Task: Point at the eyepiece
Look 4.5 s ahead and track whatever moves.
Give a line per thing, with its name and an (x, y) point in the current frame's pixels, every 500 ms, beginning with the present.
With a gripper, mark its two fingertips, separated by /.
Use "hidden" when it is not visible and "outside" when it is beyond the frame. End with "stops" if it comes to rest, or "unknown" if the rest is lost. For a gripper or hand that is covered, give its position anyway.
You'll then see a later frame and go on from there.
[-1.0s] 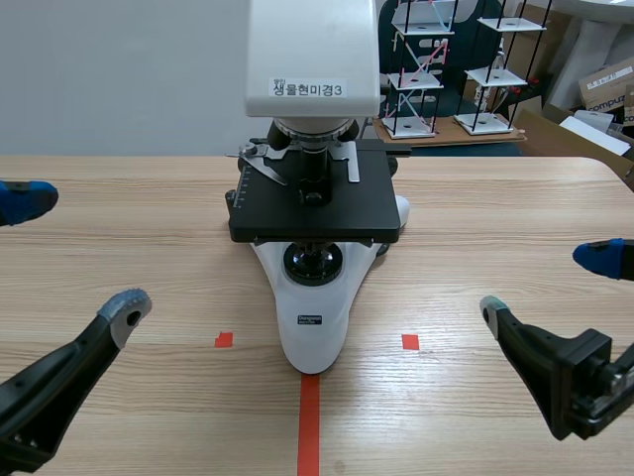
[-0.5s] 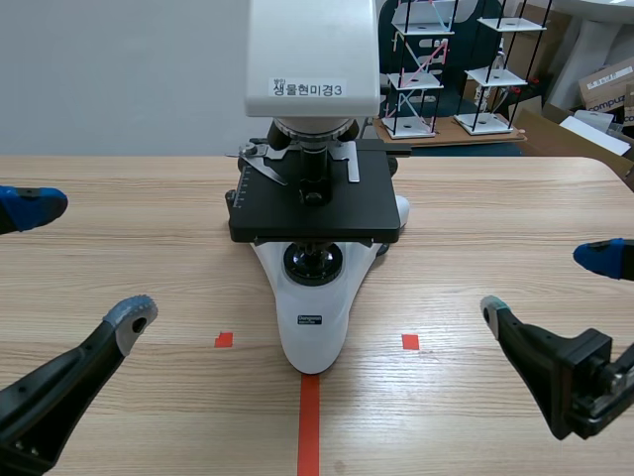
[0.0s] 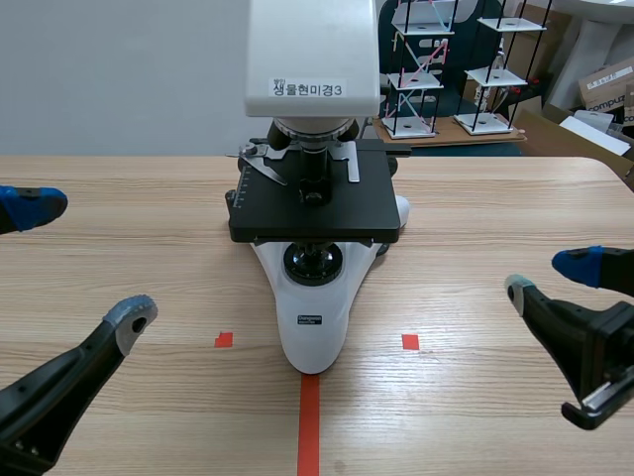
right gripper: (557, 262)/(513, 283) (557, 95)/(543, 95) outside outside outside outside outside outside outside outside

